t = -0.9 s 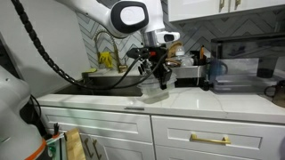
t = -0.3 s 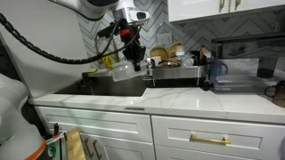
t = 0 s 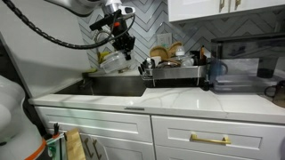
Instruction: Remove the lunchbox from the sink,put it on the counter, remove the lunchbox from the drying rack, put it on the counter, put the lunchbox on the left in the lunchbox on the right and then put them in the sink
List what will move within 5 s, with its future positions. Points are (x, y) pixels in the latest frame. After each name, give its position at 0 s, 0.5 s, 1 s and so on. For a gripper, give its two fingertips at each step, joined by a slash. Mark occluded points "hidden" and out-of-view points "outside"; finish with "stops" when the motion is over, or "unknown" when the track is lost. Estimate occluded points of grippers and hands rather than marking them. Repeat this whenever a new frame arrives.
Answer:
nested clear plastic lunchboxes: (114, 63) (112, 58) (112, 58) (101, 71) (103, 76) (109, 80) (117, 88) (118, 91) (117, 93) (117, 96) (119, 99)
gripper: (130, 60)/(129, 60) (126, 56)/(125, 56) (126, 56)/(125, 56) (114, 70)/(114, 70) (115, 75)/(114, 75) (121, 79)/(121, 79) (128, 88)/(127, 88) (129, 90)/(128, 90) (127, 91)/(126, 91) (127, 96)/(126, 96) (129, 96)/(126, 96)

